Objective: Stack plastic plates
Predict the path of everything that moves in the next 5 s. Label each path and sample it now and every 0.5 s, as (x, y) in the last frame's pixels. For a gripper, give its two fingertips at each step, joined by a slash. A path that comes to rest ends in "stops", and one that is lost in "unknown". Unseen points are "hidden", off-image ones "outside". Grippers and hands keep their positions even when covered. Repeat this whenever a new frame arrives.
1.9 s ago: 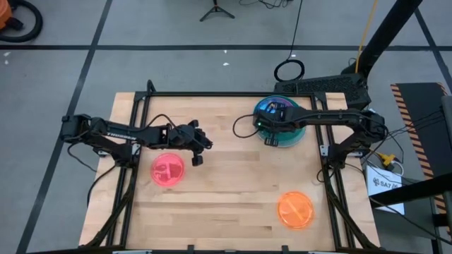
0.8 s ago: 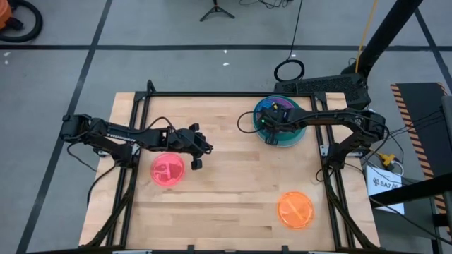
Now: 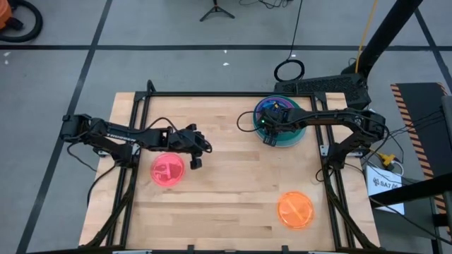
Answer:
robot's left gripper: (210, 147)/(210, 148) (197, 150)/(197, 151) (179, 156)/(180, 157) (177, 161)/(178, 162) (181, 163)/(181, 164) (187, 160)/(188, 162) (179, 158)/(180, 159) (181, 160)/(182, 161) (184, 161)/(185, 162) (197, 159)/(198, 161) (188, 157)/(188, 158)
robot's right gripper: (268, 127)/(270, 121) (268, 124)/(270, 119) (256, 120)/(260, 113) (253, 122)/(255, 116) (245, 144)/(247, 138) (240, 154)/(243, 147) (238, 152)/(240, 146) stops

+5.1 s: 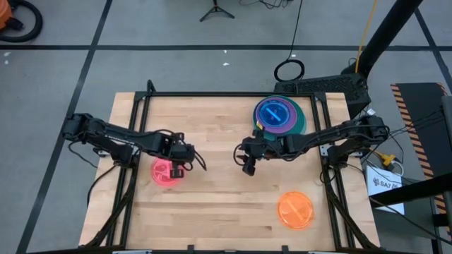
pink translucent plate: (167, 169) (167, 169) (167, 169) (167, 169) (167, 169) (167, 169) (170, 173) (186, 172) (201, 164) (217, 156) (226, 149)
robot's left gripper: (186, 157)/(186, 158) (175, 153)/(175, 159) (175, 152)/(175, 159) (175, 150)/(176, 158) (177, 153)/(177, 160) (177, 153)/(177, 160) (177, 155)/(177, 159) (183, 156)/(183, 156) (210, 141)/(210, 141) (213, 138)/(213, 138) (215, 138)/(215, 138)
robot's right gripper: (237, 154)/(239, 148) (239, 156)/(241, 149) (239, 154)/(240, 147) (238, 149)/(239, 142) (252, 144)/(253, 137) (258, 148)/(259, 140) (258, 147)/(260, 139) (254, 147)/(256, 139) (242, 152)/(244, 145) (237, 146)/(242, 139) (230, 142)/(233, 138)

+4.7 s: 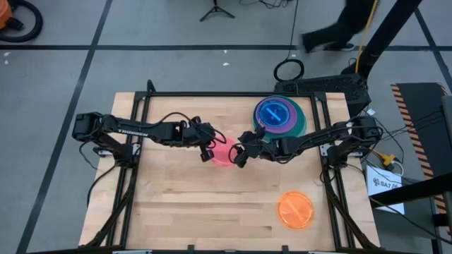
pink translucent plate: (224, 152) (227, 147) (231, 142) (240, 133) (272, 113) (275, 110) (275, 112) stops
robot's left gripper: (214, 138)/(214, 138) (216, 137)/(216, 137) (213, 126)/(215, 132) (201, 99)/(204, 105) (200, 96)/(203, 102) (200, 96)/(203, 102) (200, 97)/(203, 103) (206, 113)/(209, 118) (209, 130)/(212, 135) (213, 142)/(216, 148) (217, 143)/(220, 149)
robot's right gripper: (233, 144)/(238, 138) (230, 140)/(231, 139) (230, 137)/(230, 136) (244, 119)/(244, 119) (275, 100)/(275, 100) (281, 96)/(282, 95) (284, 95)/(289, 94) (276, 96)/(281, 94) (274, 106)/(274, 106) (269, 133)/(269, 133) (291, 178)/(291, 178)

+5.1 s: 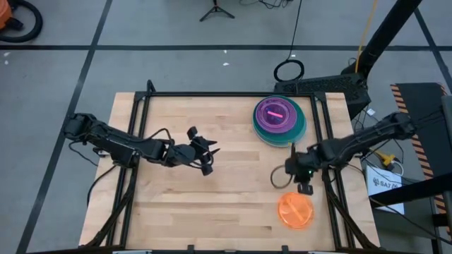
orange translucent plate: (295, 210) (295, 210) (295, 210) (295, 210) (295, 209) (291, 208) (286, 205) (278, 194) (266, 178) (252, 137) (264, 108)
robot's left gripper: (217, 142)/(220, 148) (218, 136)/(221, 142) (217, 133)/(220, 139) (217, 133)/(220, 139) (218, 133)/(220, 139) (219, 131)/(222, 137) (220, 130)/(223, 137) (223, 125)/(226, 132) (224, 122)/(227, 129) (223, 115)/(226, 122) (222, 113)/(226, 119)
robot's right gripper: (294, 181)/(294, 181) (294, 195)/(294, 194) (293, 197)/(292, 189) (291, 196)/(291, 189) (290, 195)/(290, 190) (288, 192)/(288, 188) (284, 190)/(284, 189) (281, 185)/(281, 185) (270, 165)/(270, 165) (260, 122)/(260, 122) (277, 97)/(277, 97)

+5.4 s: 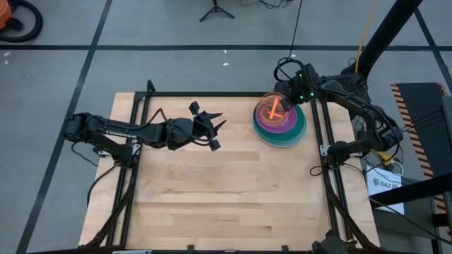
robot's left gripper: (222, 113)/(226, 120) (222, 113)/(226, 120) (222, 114)/(225, 121) (214, 124)/(216, 131) (193, 125)/(195, 131) (177, 121)/(180, 127) (172, 124)/(175, 129) stops
robot's right gripper: (286, 99)/(286, 99) (284, 101)/(288, 99) (287, 100)/(291, 97) (275, 125)/(276, 122) (281, 137)/(281, 133) (282, 138)/(282, 135) (284, 136)/(285, 133) (285, 136)/(285, 134) (285, 136)/(285, 134) (288, 139)/(288, 137) (286, 132)/(287, 130)

